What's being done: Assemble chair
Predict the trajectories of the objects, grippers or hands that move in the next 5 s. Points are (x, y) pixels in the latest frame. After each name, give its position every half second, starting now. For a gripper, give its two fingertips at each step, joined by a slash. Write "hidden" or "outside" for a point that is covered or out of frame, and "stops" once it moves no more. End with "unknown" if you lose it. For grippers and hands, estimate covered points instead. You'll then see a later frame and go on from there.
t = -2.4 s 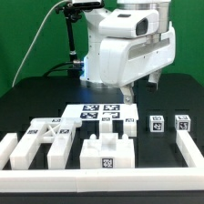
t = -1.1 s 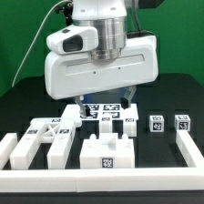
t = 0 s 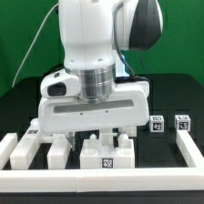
white chair seat: (107, 153) (114, 153) (120, 152) (131, 153) (148, 155) (164, 157) (164, 159) stops
gripper: (79, 149)/(112, 146) (86, 152)/(107, 150) (96, 151)/(98, 151) (96, 151)/(98, 151) (107, 153)/(109, 153) (133, 158)/(135, 158) (135, 159)/(137, 159) (119, 160)/(153, 157) (118, 160)/(154, 157) (109, 127)/(142, 125) (110, 118)/(143, 116)

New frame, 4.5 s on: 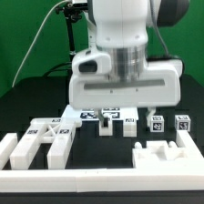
white chair leg: (130, 126) (130, 126) (130, 126) (130, 125) (131, 125) (132, 125) (135, 113) (137, 107) (148, 106) (162, 104) (175, 113)
gripper: (109, 127)/(142, 125) (110, 118)/(143, 116) (116, 113)/(145, 113) (119, 122)/(147, 123) (120, 127)/(147, 127) (127, 127)/(140, 127) (128, 118)/(141, 117) (131, 104)/(145, 103) (157, 89)/(173, 87) (156, 95)/(172, 92) (174, 102)/(193, 99)

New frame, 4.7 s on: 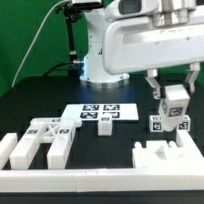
white chair seat: (164, 159) (164, 159) (164, 159) (163, 159) (159, 159) stops
white chair leg: (174, 106) (176, 117) (181, 128) (188, 139) (182, 143) (181, 145) (179, 144) stops
gripper: (164, 97)/(182, 94) (173, 103)/(191, 101) (169, 112)/(186, 110) (180, 127)/(197, 124) (172, 132)/(189, 130) (172, 134)/(189, 132) (162, 135)/(198, 131) (162, 136)/(199, 131) (165, 131)/(202, 125) (163, 139)/(199, 132) (166, 139)/(193, 134)

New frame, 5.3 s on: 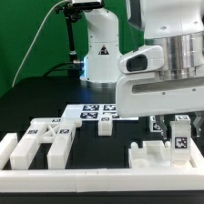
white chair seat: (159, 159) (164, 159) (164, 159) (164, 159) (164, 159) (163, 157) (162, 156) stops
white chair leg: (181, 143) (184, 144) (185, 145) (186, 145) (186, 144) (185, 142) (183, 139) stops
gripper: (172, 137)/(190, 136) (176, 137)/(192, 139) (177, 137)/(190, 141) (178, 135)/outside (173, 143)/outside (183, 142)/(198, 139) (193, 141)/(193, 141) (185, 130)/(187, 130) (172, 128)/outside (165, 134)/(202, 129) (174, 132)/(193, 132)

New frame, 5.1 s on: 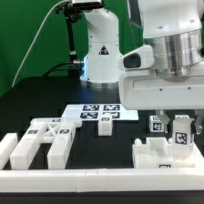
white chair leg: (183, 139) (185, 141) (185, 143) (185, 144) (186, 144) (187, 144) (186, 145) stops
gripper: (174, 132)/(192, 132) (179, 132)/(190, 137) (182, 133)/(189, 138) (174, 133)/outside (171, 142)/outside (178, 140)/(197, 139) (180, 138)/(194, 142) (178, 138)/(198, 143) (167, 139)/outside (173, 142)/outside (179, 140)/(196, 142)

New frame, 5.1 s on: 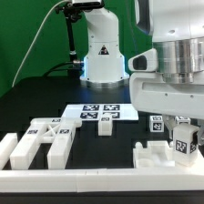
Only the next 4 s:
white chair leg: (186, 146) (185, 146) (186, 146) (186, 146) (190, 146) (188, 147) (187, 147) stops
gripper: (180, 139)/(196, 142) (186, 138)/(194, 143) (169, 137)/outside (164, 140)/outside (177, 139)/outside (181, 138)/(200, 140) (184, 137)/(194, 142) (176, 136)/(201, 143) (165, 138)/outside

